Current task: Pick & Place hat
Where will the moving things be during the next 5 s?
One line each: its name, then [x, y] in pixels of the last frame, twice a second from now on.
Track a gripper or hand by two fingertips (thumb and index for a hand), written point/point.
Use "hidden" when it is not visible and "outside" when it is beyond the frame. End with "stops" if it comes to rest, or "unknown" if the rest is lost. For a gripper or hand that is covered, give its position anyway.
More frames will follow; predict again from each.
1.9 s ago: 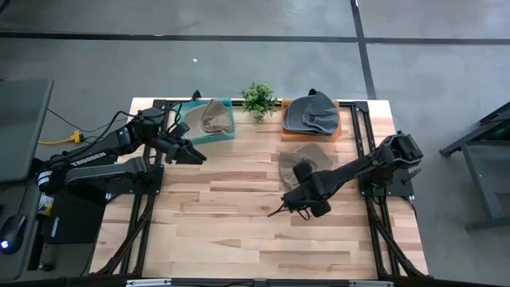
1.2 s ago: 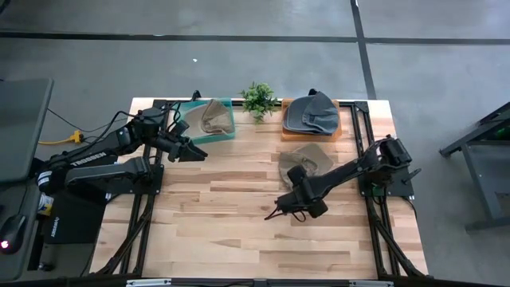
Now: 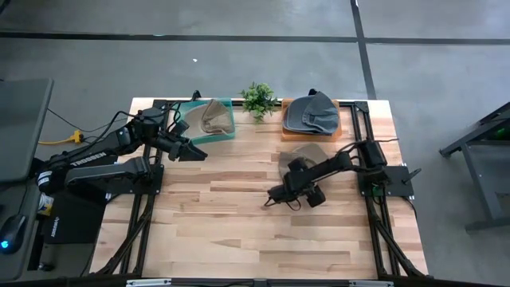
beige cap: [305, 166] [304, 166] [306, 166] [307, 166] [285, 153] [257, 137] [229, 121] [223, 118] [223, 114] [221, 109] [219, 104]
robot's left gripper: [206, 157]/[205, 159] [206, 155]/[205, 157] [206, 154]/[206, 156] [207, 153]/[207, 155] [207, 152]/[207, 152] [208, 149]/[208, 149] [212, 140]/[209, 139] [218, 130]/[213, 133] [219, 125]/[215, 131] [216, 120]/[210, 126] [218, 116]/[211, 123]
robot's right gripper: [314, 183]/[308, 172] [313, 182]/[311, 177] [311, 181]/[311, 181] [314, 178]/[314, 177] [300, 167]/[300, 167] [271, 149]/[271, 148] [243, 135]/[243, 135] [235, 134]/[235, 134] [233, 128]/[233, 128] [231, 122]/[231, 122] [227, 115]/[227, 115]

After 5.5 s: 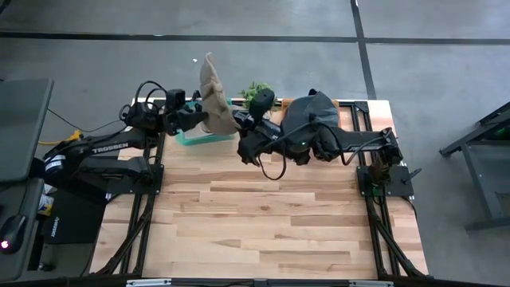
beige cap: [218, 100] [217, 93] [216, 87] [216, 85] [217, 89] [217, 87] [220, 80] [224, 74] [222, 77] [221, 96] [212, 104]
robot's left gripper: [218, 109]/[207, 114] [218, 103]/[205, 103] [214, 101]/[209, 101] [211, 102]/[211, 102] [211, 104]/[211, 104] [211, 102]/[211, 102] [211, 93]/[211, 93] [211, 91]/[211, 91] [212, 95]/[212, 95] [212, 109]/[212, 109] [203, 110]/[203, 110]
robot's right gripper: [225, 112]/[225, 112] [225, 104]/[225, 104] [226, 99]/[226, 99] [228, 100]/[228, 99] [225, 108]/[225, 103] [233, 100]/[239, 85] [239, 89]/[248, 73] [255, 68]/[269, 54] [270, 64]/[286, 50] [275, 66]/[290, 53] [274, 68]/[289, 54]

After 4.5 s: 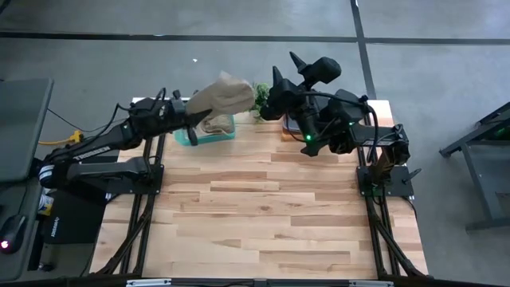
beige cap: [221, 96] [212, 104] [211, 109] [210, 113] stops
human hand: outside outside outside outside outside [150, 277]/[139, 271] [149, 277]/[140, 269] [146, 280]/[140, 270] [142, 284]/[138, 274] [137, 285]/[133, 281] outside
robot's left gripper: [212, 109]/[212, 109] [203, 110]/[203, 110] [198, 117]/[198, 117] [198, 121]/[198, 121] [196, 112]/[196, 112] [197, 119]/[197, 119] [194, 123]/[194, 123] [197, 123]/[197, 123] [200, 118]/[201, 128] [200, 116]/[201, 129] [202, 122]/[204, 135]
robot's right gripper: [275, 66]/[290, 53] [274, 68]/[289, 54] [271, 68]/[287, 54] [269, 68]/[285, 54] [267, 72]/[281, 57] stops

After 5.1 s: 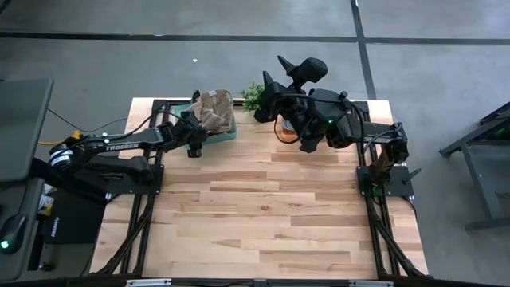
robot's left gripper: [203, 123]/[205, 136] [205, 124]/[209, 137] [199, 116]/[209, 125] [195, 122]/[202, 124] [173, 128]/[173, 127] [167, 132]/[166, 130] [168, 136]/[168, 133] stops
robot's right gripper: [265, 71]/[278, 56] [261, 73]/[274, 59] [251, 89]/[263, 74] [237, 117]/[244, 107] [234, 100]/[240, 96] [227, 91]/[235, 86] [226, 99]/[233, 95] [225, 98]/[233, 94] [224, 100]/[228, 97] [229, 114]/[236, 110] [227, 124]/[238, 122]

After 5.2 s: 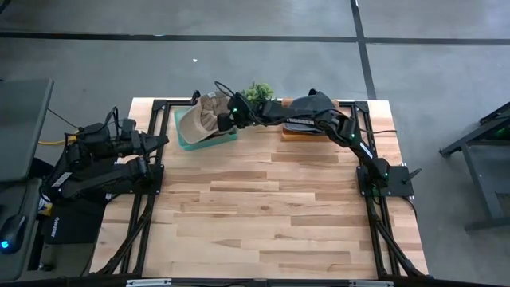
robot's left gripper: [169, 140]/[169, 137] [169, 141]/[169, 138] [169, 141]/[169, 138] [169, 141]/[169, 138] [169, 141]/[169, 138] [169, 141]/[169, 138] [168, 140]/[169, 137] [168, 140]/[169, 137] [168, 140]/[169, 136] [175, 139]/[177, 135] [195, 118]/[203, 116]
robot's right gripper: [223, 123]/[234, 122] [225, 119]/[234, 118] [228, 118]/[229, 118] [223, 121]/[223, 121] [223, 124]/[223, 124] [223, 129]/[223, 129] [222, 130]/[222, 130] [218, 131]/[221, 128] [216, 129]/[222, 122] [221, 118]/[225, 112] [248, 122]/[248, 122]

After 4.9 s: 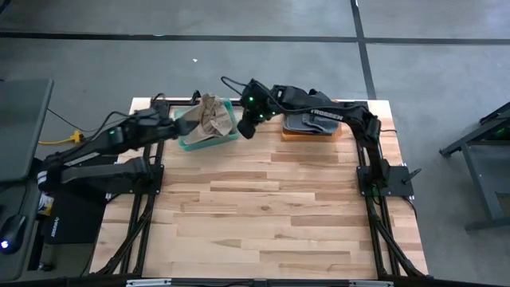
robot's left gripper: [192, 124]/[199, 122] [212, 108]/[221, 105] [226, 92]/[229, 90] [223, 100]/[223, 100] [214, 109]/[214, 109] [211, 122]/[211, 122] [214, 122]/[214, 122] [215, 113]/[215, 113] [224, 108]/[224, 108] [216, 127]/[216, 127] [200, 142]/[200, 142]
robot's right gripper: [243, 118]/[243, 118] [272, 132]/[272, 132] [289, 122]/[289, 122] [291, 123]/[291, 123] [291, 123]/[291, 123] [291, 122]/[291, 122] [291, 121]/[291, 121] [291, 121]/[291, 121] [299, 115]/[299, 115] [318, 125]/[318, 125] [313, 140]/[313, 140]

